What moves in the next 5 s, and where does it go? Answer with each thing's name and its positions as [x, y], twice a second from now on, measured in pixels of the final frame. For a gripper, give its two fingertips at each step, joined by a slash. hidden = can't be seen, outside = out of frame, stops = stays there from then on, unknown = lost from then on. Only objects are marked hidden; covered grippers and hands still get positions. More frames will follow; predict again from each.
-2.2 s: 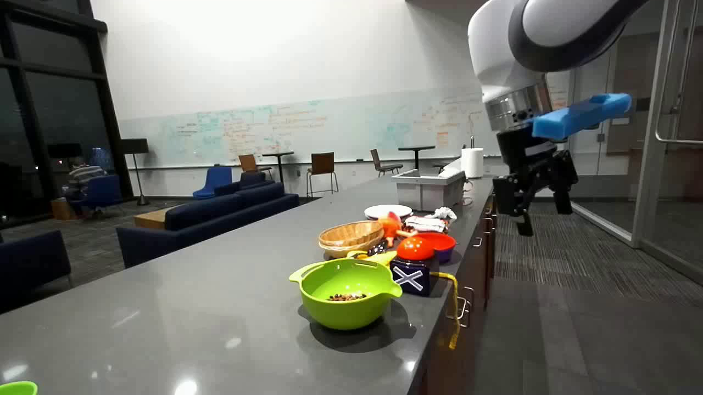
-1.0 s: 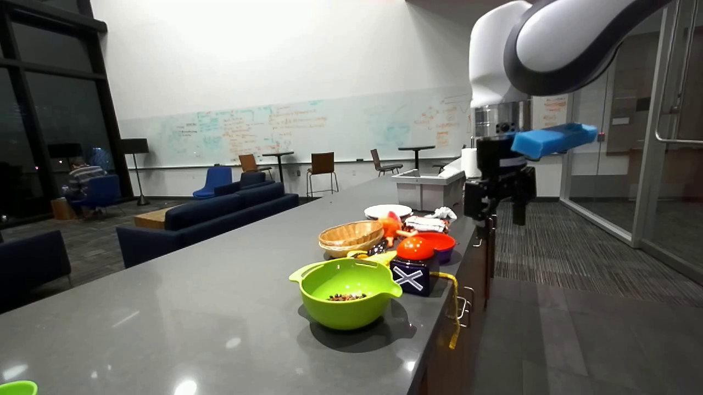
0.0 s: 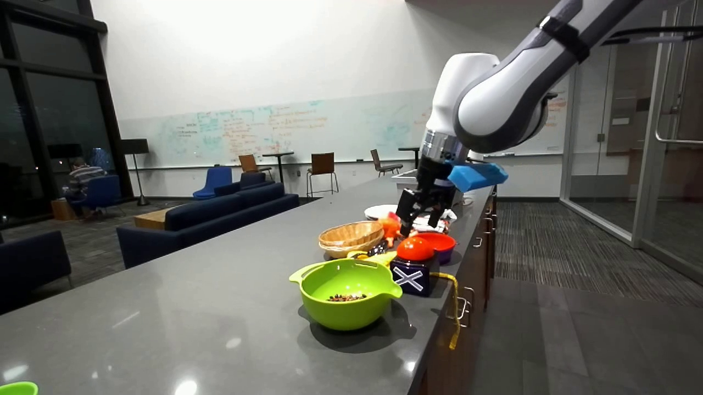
gripper: [430, 227]/[405, 235] [409, 229]/[386, 239] [393, 227]/[371, 237] [390, 230]/[368, 239] [390, 231]/[367, 240] [385, 238]/[362, 243] [385, 243]/[363, 249] [383, 239]/[363, 246] [381, 244]/[362, 252] [382, 247]/[365, 256] [384, 252]/[366, 261]

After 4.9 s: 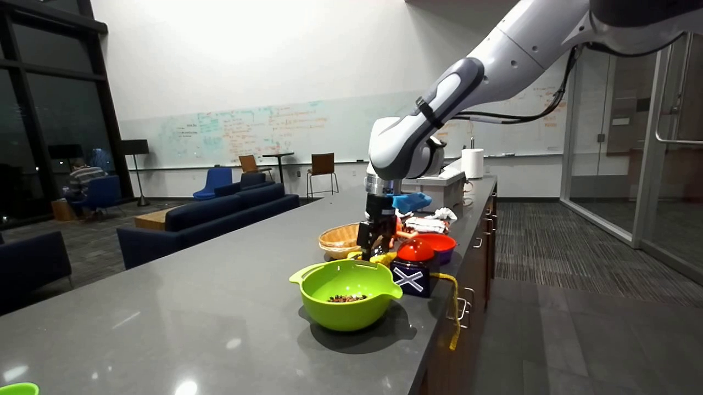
yellow crocheted bag: [377, 263] [377, 263] [377, 263] [376, 263] [373, 262] [368, 261] [357, 252] [348, 246] [331, 240] [308, 237] [285, 239]
gripper: [384, 252]/[367, 261] [383, 257]/[366, 267] [385, 264]/[369, 275] [381, 270]/[372, 277] [373, 272]/[371, 273] [362, 263]/[361, 263] [349, 243]/[347, 243] [340, 232]/[338, 232] [319, 212]/[317, 212] [303, 197]/[301, 196] [282, 189]/[280, 188]

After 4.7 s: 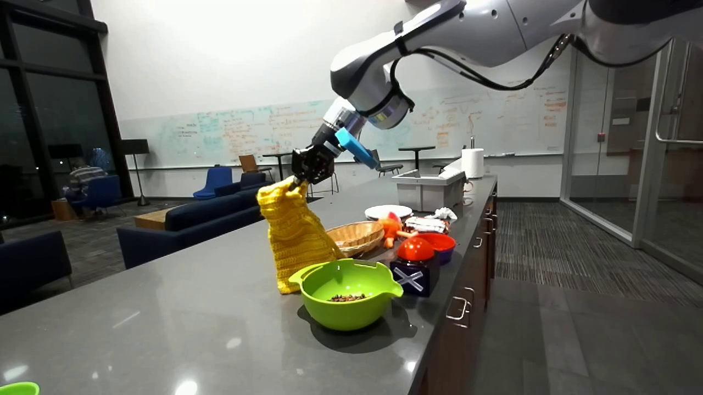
yellow crocheted bag: [299, 239] [274, 239] [270, 251] [256, 263] [250, 290] [275, 311] [299, 332] [306, 349] [314, 366] stops
gripper: [293, 192]/[292, 191] [275, 191]/[273, 190] [273, 205]/[272, 204] [259, 217]/[258, 216] [259, 234]/[258, 232] [281, 245]/[281, 243] [330, 277]/[329, 275] [354, 291]/[345, 279] [354, 286]/[338, 266] [342, 275]/[325, 263] [341, 272]/[324, 265]

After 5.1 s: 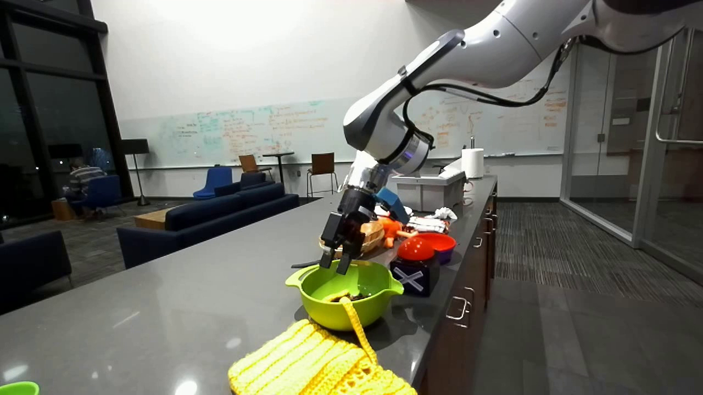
gripper: [340, 273]/[325, 267] [331, 281]/[326, 280] [331, 283]/[331, 283] [334, 286]/[334, 286] [341, 292]/[341, 292] [351, 303]/[351, 303] [353, 298]/[353, 298] [356, 293]/[356, 293] [353, 291]/[353, 292] [345, 293]/[345, 293] [331, 270]/[331, 270]

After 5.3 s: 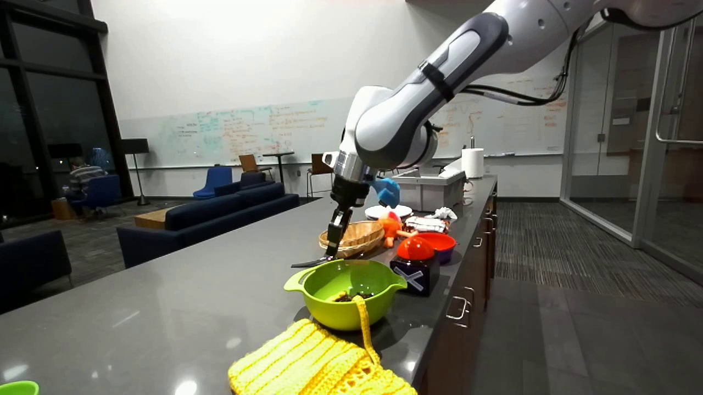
gripper: [331, 253]/[330, 255] [342, 252]/[335, 260] [350, 255]/[340, 267] [355, 259]/[345, 271] [360, 261]/[350, 273] [359, 259]/[349, 271] [358, 258]/[348, 270] [365, 263]/[355, 275] [365, 274]/[359, 281] stops

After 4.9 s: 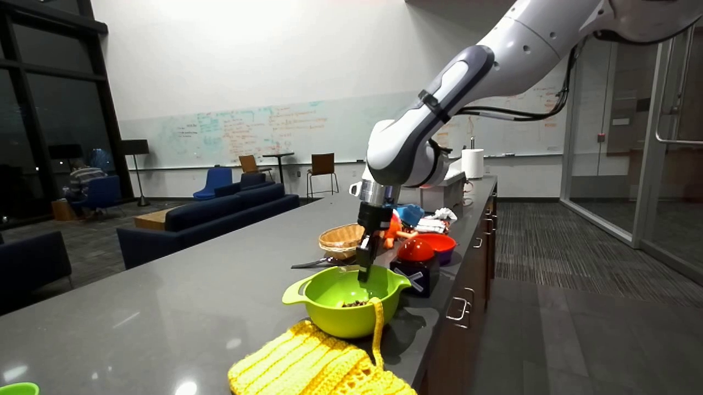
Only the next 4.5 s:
green mixing bowl: [349, 300] [338, 294] [319, 281] [302, 277] [295, 273] [290, 268] [286, 263] [287, 265] stops
gripper: [363, 279]/[362, 280] [353, 274]/[353, 275] [333, 260]/[332, 261] [319, 258]/[318, 259] [305, 248]/[305, 249] [303, 242]/[302, 243] [306, 244]/[305, 245] [309, 250]/[308, 251] [313, 243]/[306, 248] [315, 229]/[299, 239]

